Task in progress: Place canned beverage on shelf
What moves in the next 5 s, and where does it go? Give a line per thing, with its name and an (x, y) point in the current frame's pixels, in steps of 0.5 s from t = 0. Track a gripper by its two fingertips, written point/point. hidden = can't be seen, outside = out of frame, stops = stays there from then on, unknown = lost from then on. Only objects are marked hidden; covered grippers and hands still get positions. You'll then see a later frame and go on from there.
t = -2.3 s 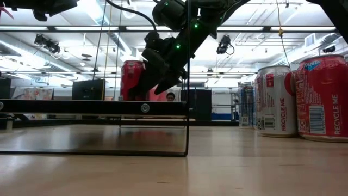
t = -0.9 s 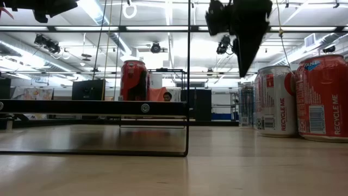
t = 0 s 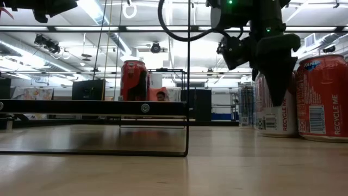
silver Diet Coke can: (277, 101) (229, 80) (183, 65) (142, 76) (139, 77) (133, 78) (129, 78) stops
robot's right gripper: (276, 106)/(271, 109) (226, 67)/(225, 78) (177, 62)/(174, 70) (139, 73)/(141, 77) (136, 76)/(140, 80) (134, 74)/(138, 79) (144, 74)/(149, 78) (141, 80)/(149, 85) (150, 93)/(156, 92) (143, 78)/(155, 85) (137, 77)/(152, 83)

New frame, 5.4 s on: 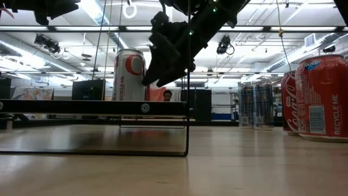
robot's left gripper: (78, 6)/outside (78, 6)/outside (78, 6)/outside (76, 2)/outside outside outside outside outside outside outside outside
robot's right gripper: (144, 84)/(158, 86) (157, 89)/(167, 90) (210, 74)/(216, 74) (243, 55)/(239, 68) (240, 10)/(230, 43) (284, 5)/(280, 46) (321, 2)/(328, 32) outside outside outside (325, 86)/(297, 95)

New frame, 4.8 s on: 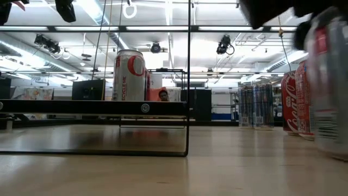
silver Diet Coke can: (129, 78) (129, 78) (129, 78) (129, 78) (129, 78) (129, 78) (128, 78) (126, 78) (123, 78) (121, 78) (119, 78)
silver Diet Coke can: (337, 86) (262, 97) (252, 101) (257, 101) (252, 96) (222, 72) (191, 65) (169, 72) (160, 76) (158, 77) (157, 78)
robot's right gripper: outside/(340, 96) (253, 67)/(243, 75) (238, 73)/(235, 78) (252, 100)/(252, 100) (255, 110)/(250, 110) (219, 73)/(217, 78) (188, 66)/(186, 73) (166, 78)/(165, 82) (155, 77)/(156, 82) (160, 80)/(160, 85) (160, 78)/(160, 83)

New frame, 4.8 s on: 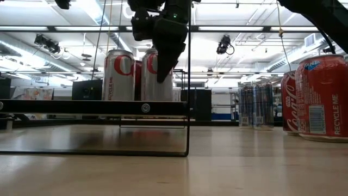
slim blue and silver can: (263, 106) (263, 106) (263, 106) (263, 106) (263, 106) (263, 106) (263, 106) (264, 106) (264, 100) (241, 83) (212, 62)
robot's right gripper: (160, 80)/(160, 85) (178, 74)/(176, 79) (212, 57)/(205, 61) (246, 55)/(243, 59) (248, 58)/(253, 59) (250, 73)/(259, 72) (256, 90)/(265, 89) (255, 100)/(265, 100) (259, 96)/(266, 97) (240, 71)/(248, 78) (217, 45)/(222, 58)

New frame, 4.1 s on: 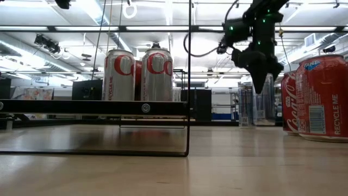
slim blue and silver can: (264, 99) (235, 79) (206, 58) (173, 46) (138, 40) (130, 47) (157, 40) (178, 30) (175, 14) (173, 13) (172, 13)
robot's left gripper: outside outside outside outside outside outside outside outside outside (168, 23)/(173, 11) (169, 22)/(173, 12)
robot's right gripper: (257, 93)/(265, 95) (237, 65)/(244, 73) (209, 39)/(214, 53) (173, 36)/(179, 51) (140, 17)/(148, 37) (132, 26)/(138, 43) (164, 47)/(166, 58) (186, 15)/(183, 27) outside/(178, 11) outside/(177, 11) outside/(177, 10)

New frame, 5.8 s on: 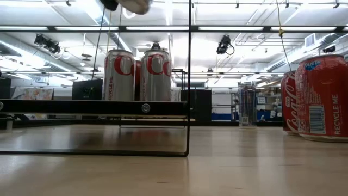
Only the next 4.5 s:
slim blue and silver can: (136, 2) (137, 3) (140, 1) (145, 1) (146, 3) (149, 6) (144, 7) (134, 10) (125, 13) (104, 15)
black wire-frame shelf: (95, 98) (95, 98) (95, 98) (95, 98) (95, 98) (95, 98) (95, 98) (95, 98) (95, 98) (87, 98)
robot's left gripper: outside outside outside outside outside outside (150, 15)/outside (152, 12)/outside (140, 15)/outside (102, 26)/(97, 8)

